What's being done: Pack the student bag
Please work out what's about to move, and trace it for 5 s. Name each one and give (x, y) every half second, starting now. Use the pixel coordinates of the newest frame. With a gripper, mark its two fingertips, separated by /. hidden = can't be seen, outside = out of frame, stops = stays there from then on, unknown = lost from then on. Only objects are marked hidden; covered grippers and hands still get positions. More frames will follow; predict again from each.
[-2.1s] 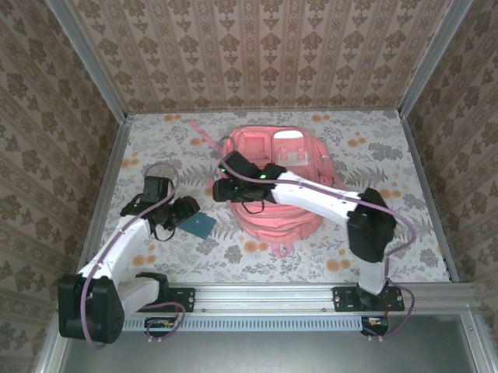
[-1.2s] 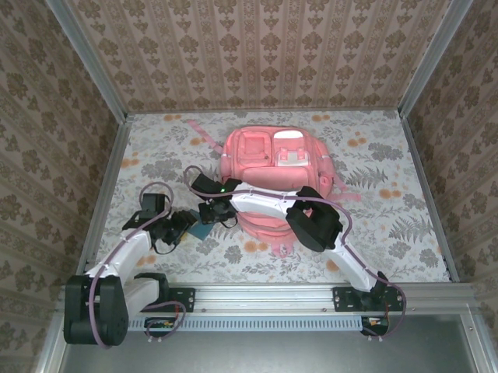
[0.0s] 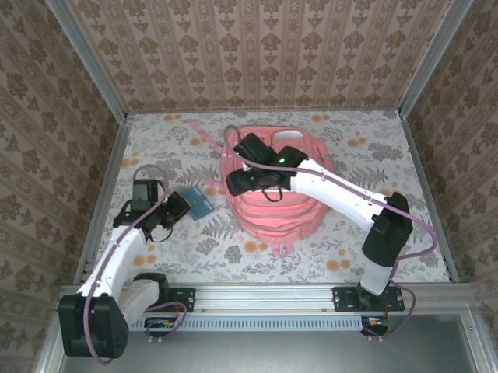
pink backpack: (276, 183) (277, 183) (278, 182) (278, 180) (272, 180) (265, 180) (264, 180) (264, 180) (264, 180) (264, 180) (270, 181)
teal wallet: (195, 204) (205, 198) (211, 201) (215, 199) (219, 193) (224, 196) (229, 194) (233, 190) (235, 188) hidden hidden
robot's left gripper: (188, 207)/(188, 207) (198, 201)/(198, 201) (203, 204)/(203, 204) (207, 202)/(207, 202) (210, 197)/(210, 197) (215, 196)/(215, 196) (228, 194)/(228, 194) (225, 188)/(231, 178) (225, 196)/(227, 193) (238, 190)/(239, 188) (231, 190)/(233, 188)
robot's right gripper: (233, 186)/(254, 179) (265, 209)/(279, 193) (281, 203)/(289, 191) (287, 195)/(293, 188) (269, 181)/(269, 181) (243, 180)/(243, 180) (241, 180)/(241, 180) (244, 181)/(244, 181) (243, 182)/(244, 182) (243, 182)/(244, 182) (251, 185)/(251, 185)

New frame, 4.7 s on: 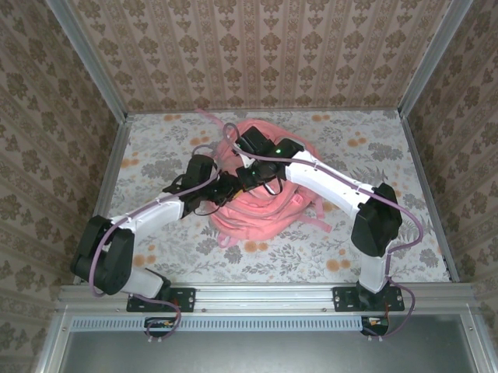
pink backpack: (264, 180) (274, 181) (284, 182) (288, 182) (288, 182) (288, 182) (287, 182) (281, 184) (270, 182) (265, 180) (260, 177)
robot's left gripper: (243, 188)/(244, 187) (214, 190)/(218, 185) (214, 187)/(228, 182) (230, 181)/(241, 190) (236, 177)/(242, 191) (243, 178)/(244, 190) (246, 185)/(246, 186) (237, 195)/(237, 195) (234, 202)/(234, 202) (238, 206)/(238, 206) (229, 191)/(236, 200)
robot's right gripper: (244, 182)/(245, 182) (266, 187)/(266, 187) (282, 191)/(302, 186) (297, 192)/(320, 197) (310, 199)/(330, 210) (310, 201)/(329, 213) (305, 212)/(322, 223) (292, 223)/(302, 227) (287, 212)/(296, 216) (288, 200)/(297, 203) (288, 190)/(304, 196)

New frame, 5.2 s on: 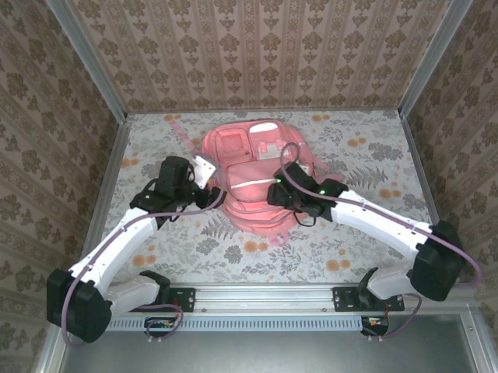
pink backpack: (258, 176) (258, 176) (258, 176) (258, 176) (259, 176) (259, 176) (257, 177) (248, 178) (242, 178) stops
robot's left gripper: (210, 181)/(224, 191) (173, 183)/(193, 179) (179, 185)/(196, 177) (195, 183)/(206, 174) (223, 187)/(230, 181) (231, 181)/(232, 181) (225, 183)/(225, 183) (190, 182)/(201, 174) (203, 192)/(209, 183) (207, 191)/(207, 191) (209, 191)/(209, 191)
robot's right gripper: (273, 195)/(292, 198) (235, 209)/(247, 206) (239, 209)/(246, 207) (242, 207)/(244, 206) (243, 206)/(243, 206) (249, 207)/(249, 207) (288, 200)/(288, 200) (245, 207)/(245, 207) (228, 207)/(228, 207) (237, 208)/(238, 208) (264, 197)/(264, 197)

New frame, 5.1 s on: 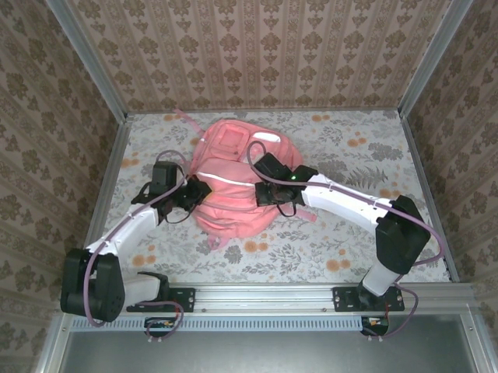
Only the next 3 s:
pink backpack: (244, 177) (251, 176) stops
robot's left gripper: (210, 191)/(210, 191) (195, 177)/(210, 165) (134, 174)/(158, 158) (128, 195)/(156, 185) (140, 185)/(168, 182) (145, 183)/(172, 180) (146, 177)/(173, 175)
robot's right gripper: (266, 194)/(266, 194) (285, 172)/(308, 175) (351, 154)/(383, 163) (359, 182)/(388, 191) (345, 172)/(373, 176) (336, 173)/(363, 174) (336, 172)/(363, 173)

